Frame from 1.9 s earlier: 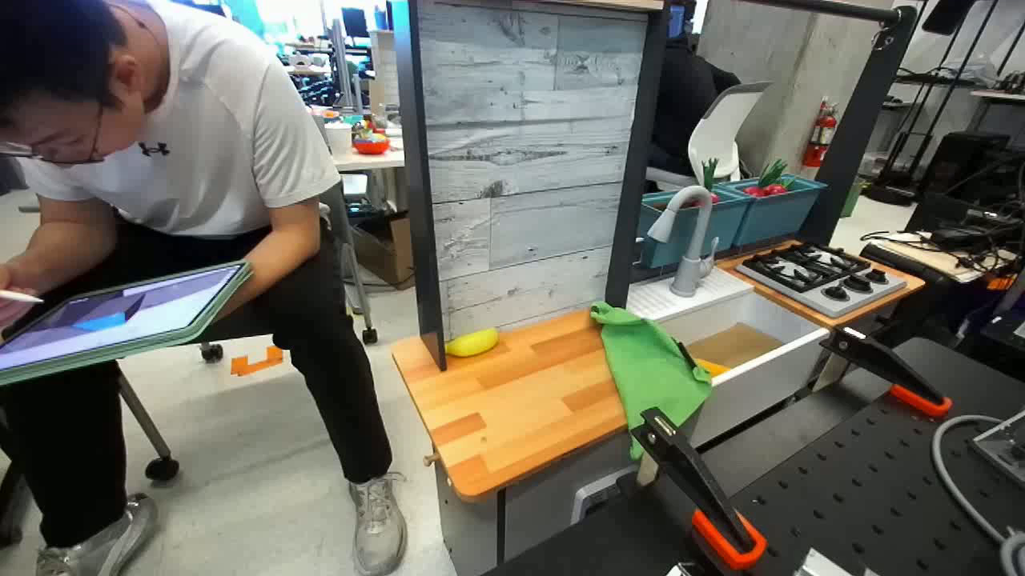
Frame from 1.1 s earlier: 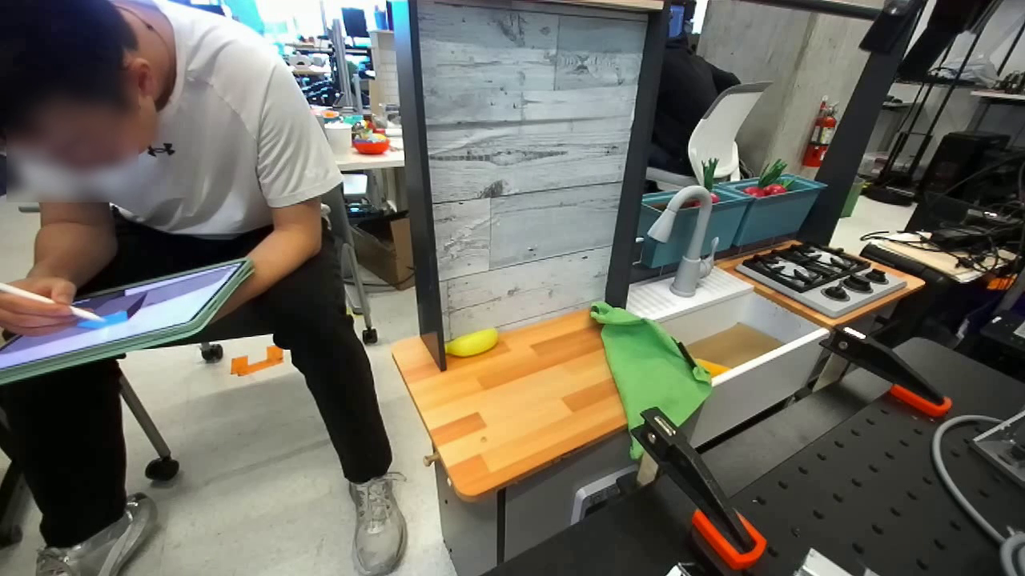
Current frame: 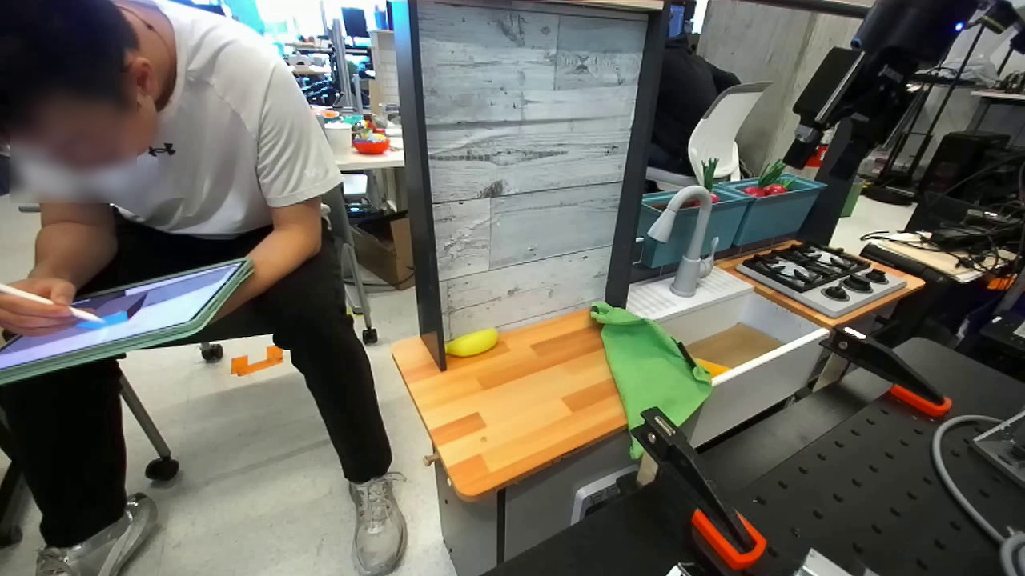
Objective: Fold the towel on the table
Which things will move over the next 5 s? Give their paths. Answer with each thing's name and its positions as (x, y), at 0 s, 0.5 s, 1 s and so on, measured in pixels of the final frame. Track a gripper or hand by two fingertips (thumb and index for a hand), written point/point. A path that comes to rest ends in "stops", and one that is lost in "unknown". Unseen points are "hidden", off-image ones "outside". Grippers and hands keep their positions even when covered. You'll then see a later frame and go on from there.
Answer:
human hand on the left: (62, 315)/(67, 301) (42, 308)/(48, 295) (10, 317)/(18, 305) (13, 304)/(29, 297) (12, 310)/(27, 312) (20, 320)/(22, 309) (18, 311)/(28, 309) (13, 298)/(36, 310) (8, 285)/(45, 312) (63, 298)/(126, 298) (46, 297)/(97, 298)
gripper: (837, 178)/(795, 168) (806, 194)/(765, 185) (740, 233)/(694, 230) (703, 275)/(658, 281) (675, 303)/(630, 310) (658, 314)/(614, 321) (639, 326)/(616, 329) (627, 323)/(625, 324) (624, 315)/(622, 315) (620, 303)/(619, 303) (597, 313)/(595, 313)

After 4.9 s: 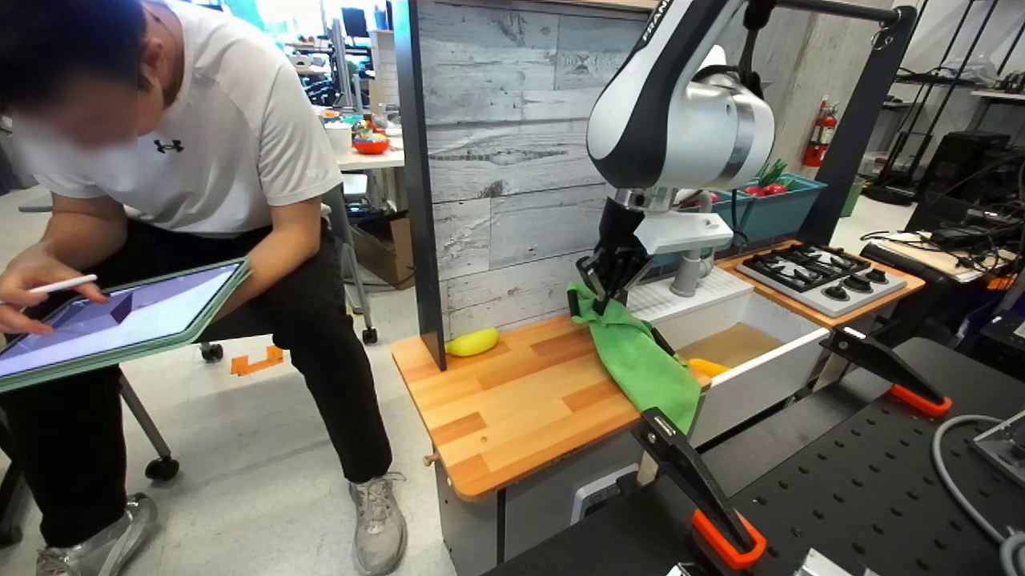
green towel: (641, 360) (627, 342) (632, 350) (642, 364) (645, 358) (624, 323) (618, 319) (629, 344) (641, 369) (643, 373) (645, 363)
human hand on the left: (43, 298)/(106, 299) (52, 295)/(73, 296) (58, 295)/(71, 291) (67, 299)/(74, 289) (76, 305)/(81, 291) stops
gripper: (601, 311)/(599, 312) (591, 287)/(589, 288) (589, 269)/(587, 270) (613, 331)/(611, 332) (615, 313)/(613, 313) (597, 257)/(595, 257) (594, 251)/(592, 252) (621, 321)/(620, 322) (653, 378)/(652, 379) (661, 378)/(653, 381) (663, 350)/(635, 359)

